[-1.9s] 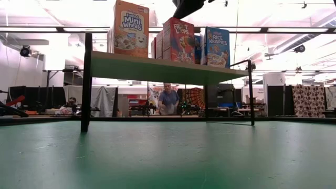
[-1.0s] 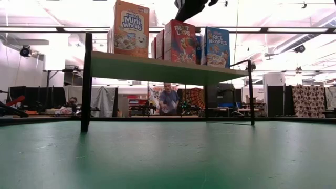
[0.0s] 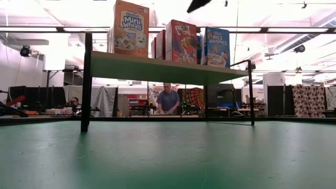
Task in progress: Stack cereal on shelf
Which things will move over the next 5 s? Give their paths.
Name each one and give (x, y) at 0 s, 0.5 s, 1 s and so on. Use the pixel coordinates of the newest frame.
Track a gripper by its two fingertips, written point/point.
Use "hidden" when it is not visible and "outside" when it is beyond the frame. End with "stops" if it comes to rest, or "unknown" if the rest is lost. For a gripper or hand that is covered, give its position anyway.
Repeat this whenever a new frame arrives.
robot's right gripper: (187, 12)/(187, 12) (204, 21)/(204, 21) (208, 27)/(208, 27) (206, 31)/(206, 31) (205, 31)/(205, 31) (206, 28)/(206, 28) (222, 25)/(222, 25) (224, 38)/(224, 38) (221, 39)/(221, 39) (222, 26)/(222, 26) (229, 21)/(229, 21)

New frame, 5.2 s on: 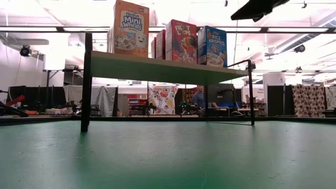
robot's left gripper: outside outside outside outside outside (58, 11)/(58, 11) (61, 17)/(61, 17) stops
robot's right gripper: (230, 19)/(230, 19) (234, 27)/(234, 27) (239, 31)/(239, 31) (252, 26)/(252, 27) (268, 19)/(267, 19) (273, 22)/(273, 22) (272, 39)/(272, 39) stops

